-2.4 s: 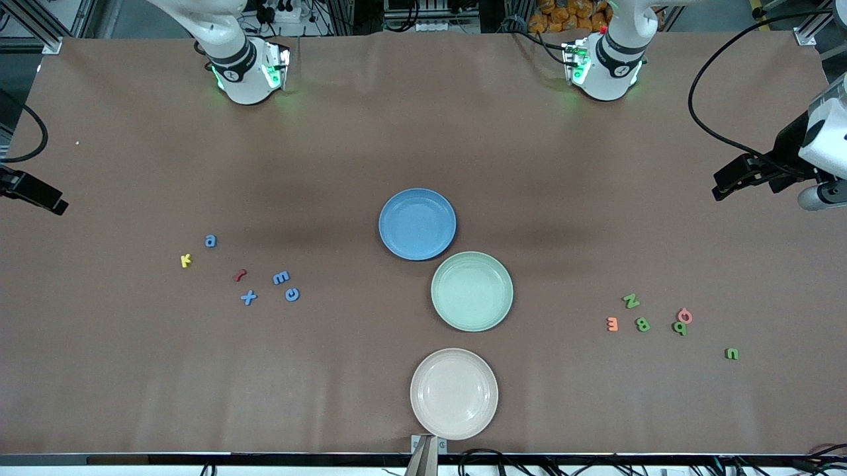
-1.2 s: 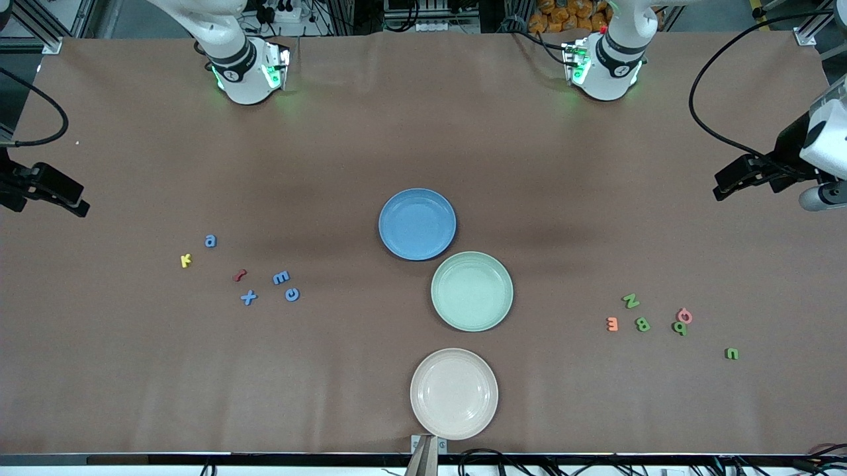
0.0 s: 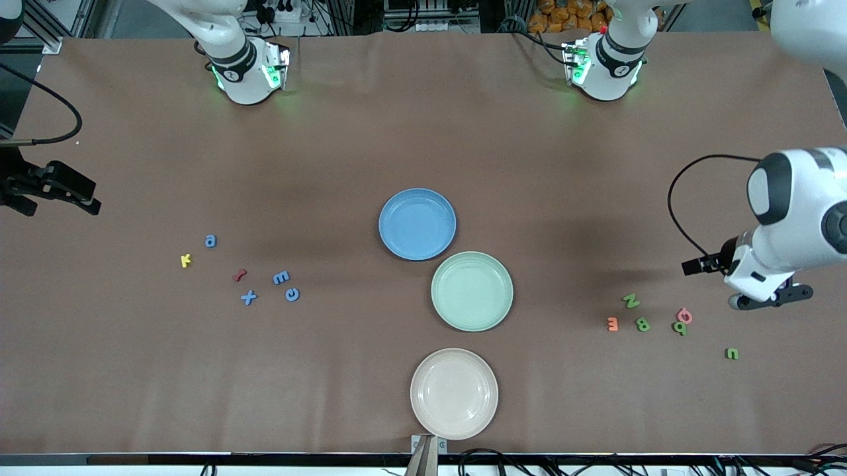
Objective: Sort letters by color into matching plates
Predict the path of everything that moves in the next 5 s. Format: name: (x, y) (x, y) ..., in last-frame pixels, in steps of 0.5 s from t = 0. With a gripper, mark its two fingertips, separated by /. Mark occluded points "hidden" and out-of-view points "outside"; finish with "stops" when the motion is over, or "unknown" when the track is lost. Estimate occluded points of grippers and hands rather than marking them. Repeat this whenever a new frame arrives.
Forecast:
round pink letter: (684, 316) (684, 316) (684, 316) (684, 316) (684, 316) (684, 316) (676, 308) (672, 298) stops
robot's left gripper: (687, 271)/(728, 262) (687, 308)/(725, 299) (693, 333)/(727, 323) (672, 332)/(704, 322) (662, 340)/(692, 328) (661, 343)/(690, 331) (650, 333)/(678, 321) (647, 324)/(675, 311) (662, 330)/(691, 317) (662, 334)/(691, 322) (668, 334)/(688, 326)
robot's right gripper: (39, 212)/(98, 210) (45, 209)/(103, 208) (47, 203)/(104, 202) (80, 227)/(132, 225) (123, 244)/(169, 243) (150, 239)/(186, 239) (165, 235)/(196, 235) (174, 237)/(202, 235) (192, 240)/(214, 238) (200, 238)/(218, 236) (202, 239)/(220, 237)

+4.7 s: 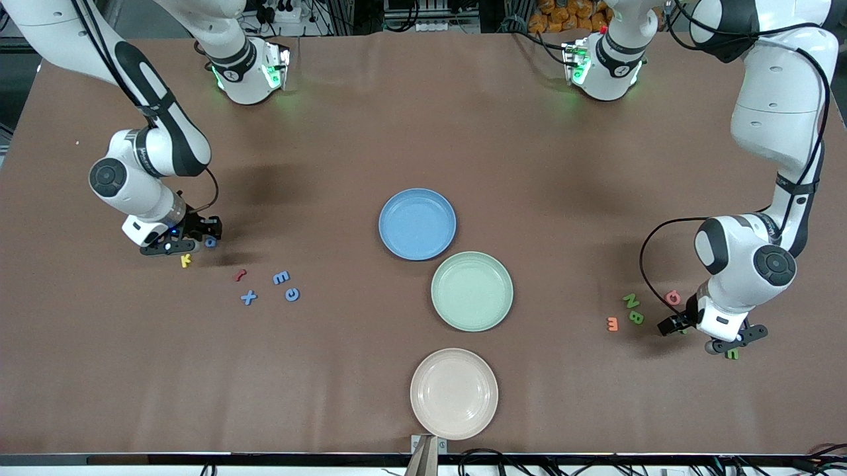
small blue letter a: (210, 241) (210, 241) (208, 243) (219, 251) (230, 260) hidden hidden hidden hidden hidden (427, 209)
robot's left gripper: (663, 333)/(693, 322) (671, 333)/(682, 329) (674, 334)/(685, 330) (681, 334)/(690, 330) (641, 331)/(650, 326) (583, 318)/(591, 312) (515, 290)/(523, 284) (481, 280)/(489, 273) (492, 296)/(515, 277) (558, 306)/(587, 284) (597, 296)/(628, 277)
robot's right gripper: (201, 238)/(219, 236) (204, 239)/(221, 238) (205, 241)/(214, 240) (201, 253)/(211, 252) (214, 257)/(224, 258) (272, 247)/(282, 248) (326, 224)/(336, 225) (378, 206)/(387, 207) (408, 204)/(417, 206) (420, 193)/(431, 195) (411, 196)/(438, 202)

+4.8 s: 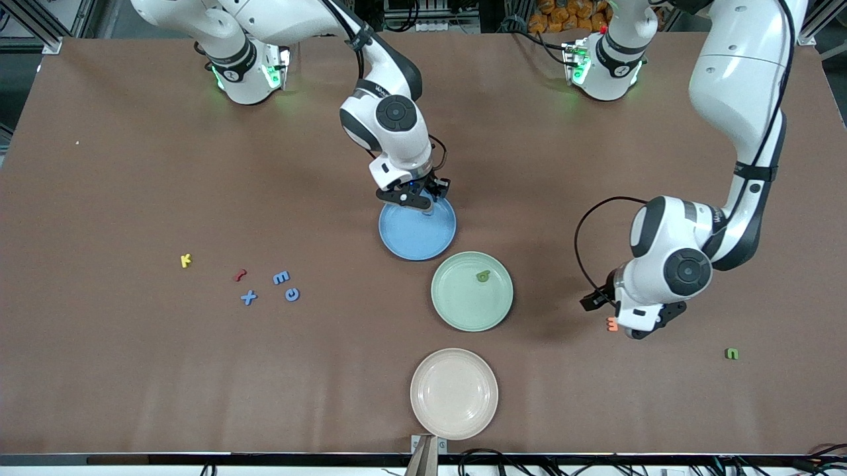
robot's left gripper: (588, 300)/(618, 280) (607, 290)/(638, 273) (621, 289)/(651, 274) (623, 300)/(653, 286) (617, 312)/(646, 298) (617, 311)/(646, 297) (617, 308)/(646, 294) (620, 306)/(641, 296) (626, 304)/(637, 299) (613, 309)/(624, 303) (556, 304)/(566, 297)
robot's right gripper: (416, 194)/(436, 198) (390, 206)/(423, 217) (324, 228)/(356, 245) (270, 248)/(299, 269) (237, 263)/(261, 288) (250, 265)/(266, 294) (263, 261)/(276, 288) (266, 262)/(277, 285) (271, 262)/(280, 285) (275, 269)/(281, 283) (282, 274)/(285, 282)

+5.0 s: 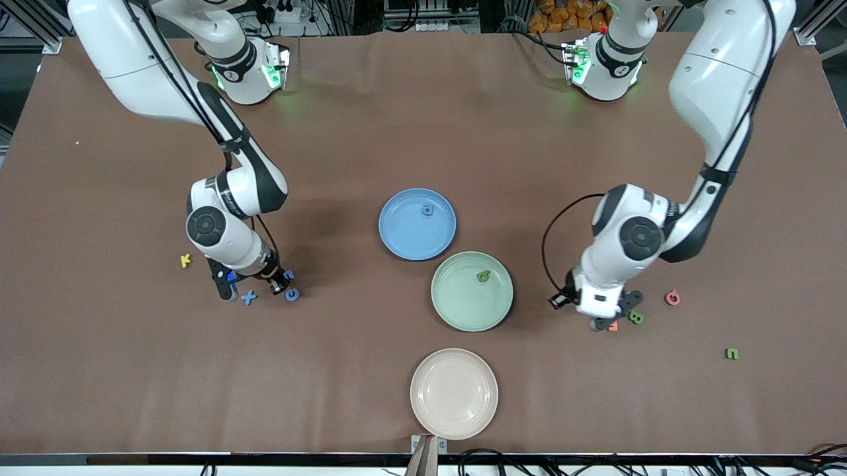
blue letter E: (286, 276) hidden hidden hidden (418, 227) stops
green letter B: (635, 317) (635, 317) (635, 317) (635, 317) (635, 317) (635, 317) (635, 317) (635, 317) (635, 317) (624, 315) (611, 312)
robot's left gripper: (554, 304)/(564, 296) (494, 288)/(504, 280) (484, 298)/(498, 284) (528, 309)/(554, 285) (602, 320)/(629, 298) (636, 324)/(653, 294) (630, 327)/(642, 295) (632, 330)/(644, 299) (632, 325)/(638, 310) (630, 324)/(635, 313) (609, 318)/(613, 309)
robot's right gripper: (283, 274)/(286, 283) (338, 255)/(343, 263) (391, 223)/(397, 231) (404, 210)/(414, 224) (385, 219)/(406, 244) (325, 254)/(350, 276) (277, 268)/(301, 291) (263, 278)/(285, 301) (271, 286)/(290, 309) (280, 287)/(297, 308) (289, 292)/(297, 302)

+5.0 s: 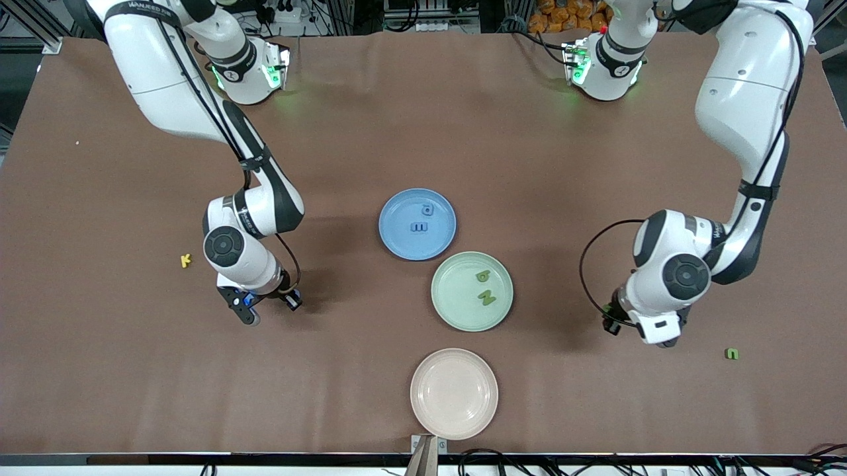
round blue letter G: (292, 295) (292, 295) hidden hidden hidden (410, 241) stops
green letter B: (610, 312) hidden hidden hidden (463, 311) stops
robot's left gripper: (607, 318)/(612, 308) (550, 303)/(554, 292) (495, 295)/(499, 284) (483, 295)/(491, 275) (488, 301)/(502, 265) (542, 306)/(557, 269) (631, 313)/(649, 279) (667, 301)/(693, 276) (698, 295)/(734, 289) (717, 312)/(755, 315) (721, 347)/(761, 352)
robot's right gripper: (289, 292)/(297, 302) (293, 288)/(301, 298) (342, 271)/(350, 282) (391, 241)/(399, 251) (404, 225)/(418, 243) (378, 234)/(400, 260) (291, 271)/(314, 296) (236, 282)/(261, 304) (232, 289)/(254, 310) (239, 293)/(256, 310) (245, 297)/(253, 306)

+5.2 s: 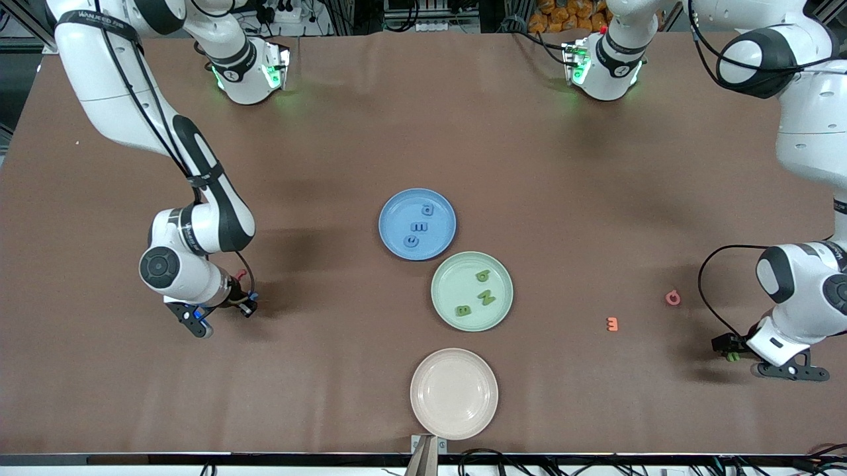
blue letter X: (251, 297) (265, 296) hidden hidden hidden (418, 238) stops
robot's left gripper: (721, 356)/(761, 359) (724, 364)/(763, 366) (718, 360)/(753, 360) (718, 359)/(754, 358) (720, 360)/(750, 359) (734, 359)/(743, 359) (726, 361)/(736, 360) (677, 350)/(687, 346) (571, 330)/(580, 325) (501, 301)/(509, 294) (495, 297)/(514, 281)
robot's right gripper: (245, 298)/(253, 305) (259, 296)/(266, 303) (318, 280)/(325, 289) (380, 246)/(387, 255) (404, 220)/(415, 232) (389, 214)/(411, 241) (328, 216)/(350, 247) (229, 203)/(259, 230) (161, 201)/(204, 217) (99, 195)/(148, 203) (71, 183)/(124, 189)

